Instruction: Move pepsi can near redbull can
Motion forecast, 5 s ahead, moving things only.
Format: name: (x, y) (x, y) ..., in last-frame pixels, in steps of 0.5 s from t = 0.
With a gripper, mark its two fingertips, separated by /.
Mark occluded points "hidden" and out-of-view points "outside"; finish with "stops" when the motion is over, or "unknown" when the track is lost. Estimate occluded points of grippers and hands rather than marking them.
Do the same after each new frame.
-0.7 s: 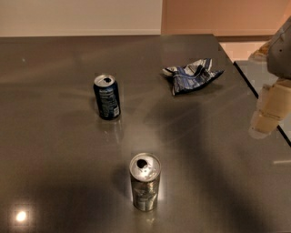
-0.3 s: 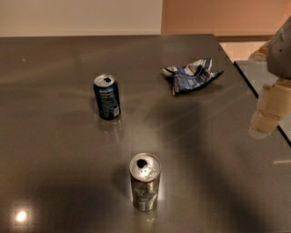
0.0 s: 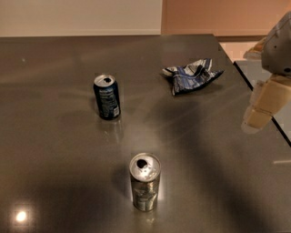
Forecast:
blue Pepsi can: (107, 97) (107, 97) (107, 97) (107, 97) (107, 97) (107, 97) (107, 97) (108, 97) (108, 97) (121, 97) (143, 102)
robot gripper: (247, 131)/(244, 56) (217, 117)/(220, 52) (184, 106)/(190, 48) (151, 103)/(159, 49) (126, 104)/(135, 53) (110, 108)/(119, 59) (104, 114)/(111, 66) (99, 109)/(105, 73) (100, 101)/(102, 77) (114, 101)/(115, 76) (137, 108)/(135, 81)

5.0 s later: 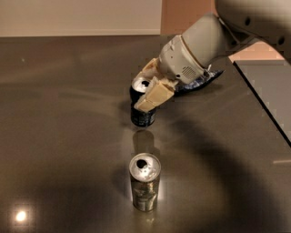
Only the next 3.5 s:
blue Pepsi can: (143, 102) (162, 115) (174, 130) (179, 143) (179, 152) (179, 161) (177, 167) (177, 167)
robot gripper: (137, 108)/(135, 81) (159, 123)/(153, 94) (173, 139)/(163, 108) (179, 154)/(167, 122) (179, 165)/(166, 131) (179, 176)/(164, 141) (177, 181)/(162, 146) (184, 195)/(161, 134)

